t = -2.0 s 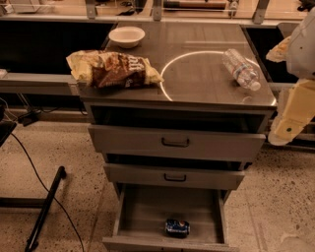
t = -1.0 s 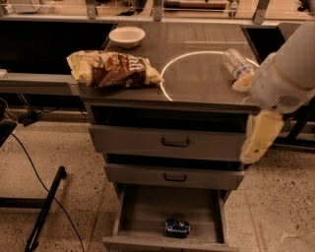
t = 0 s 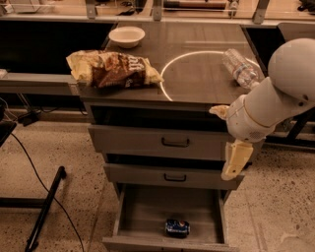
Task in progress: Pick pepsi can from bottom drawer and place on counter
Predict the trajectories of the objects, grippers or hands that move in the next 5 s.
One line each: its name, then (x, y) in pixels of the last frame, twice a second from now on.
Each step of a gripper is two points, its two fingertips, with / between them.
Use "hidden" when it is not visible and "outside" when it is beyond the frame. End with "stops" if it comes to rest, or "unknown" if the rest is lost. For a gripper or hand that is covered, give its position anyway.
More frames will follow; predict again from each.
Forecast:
robot gripper: (210, 110)/(225, 178) (214, 134)/(231, 200) (218, 142)/(231, 206) (216, 149)/(228, 212) (209, 164)/(219, 223) (207, 167)/(219, 225) (204, 173)/(218, 229) (203, 186)/(218, 240) (200, 195)/(214, 243) (197, 205)/(209, 247) (195, 209)/(206, 250)

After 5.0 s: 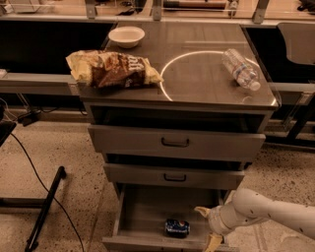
robot gripper: (195, 209)/(206, 250) (195, 205)/(207, 250) (192, 204)/(202, 250) (191, 202)/(197, 250) (189, 200)/(193, 247) (188, 200)/(191, 243) (185, 202)/(188, 241) (181, 204)/(185, 239) (180, 206)/(184, 240) (177, 208)/(183, 241) (175, 211)/(181, 242)

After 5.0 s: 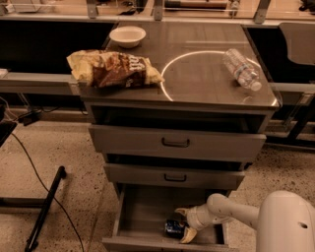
blue pepsi can: (177, 227) (177, 227) (177, 227) (177, 227) (177, 227) (177, 227) (177, 227) (175, 226) (175, 226) (183, 221) (192, 215)
robot gripper: (175, 211)/(181, 242) (175, 210)/(180, 239) (176, 207)/(181, 237) (177, 206)/(181, 236) (174, 208)/(179, 238) (173, 210)/(178, 238) (172, 212)/(178, 238) (173, 217)/(176, 234) (173, 218)/(176, 234) (181, 212)/(185, 230) (189, 206)/(193, 226)

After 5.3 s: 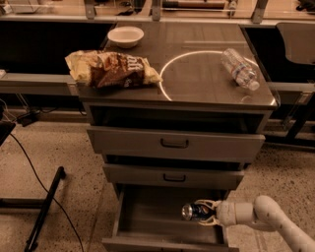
blue pepsi can: (198, 212) (201, 208) (204, 204) (209, 198) (217, 188) (222, 174) (221, 153) (219, 132) (215, 114) (209, 97) (203, 89)
robot gripper: (195, 202)/(199, 223) (199, 198)/(202, 219) (203, 194)/(205, 216) (209, 187)/(210, 210) (216, 176)/(218, 200) (220, 160)/(224, 186) (218, 139)/(224, 166) (215, 117)/(224, 145) (211, 99)/(220, 127) (206, 81)/(215, 110) (200, 75)/(208, 102)

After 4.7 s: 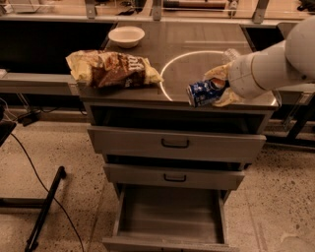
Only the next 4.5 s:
blue pepsi can: (208, 91) (201, 88) (194, 86) (189, 84) stops
robot gripper: (205, 75)/(213, 104) (197, 74)/(206, 101) (190, 73)/(198, 97) (184, 73)/(193, 95) (184, 73)/(192, 95) (183, 73)/(192, 96) (183, 70)/(193, 98) (182, 55)/(204, 112) (189, 56)/(212, 113) (196, 57)/(219, 115)

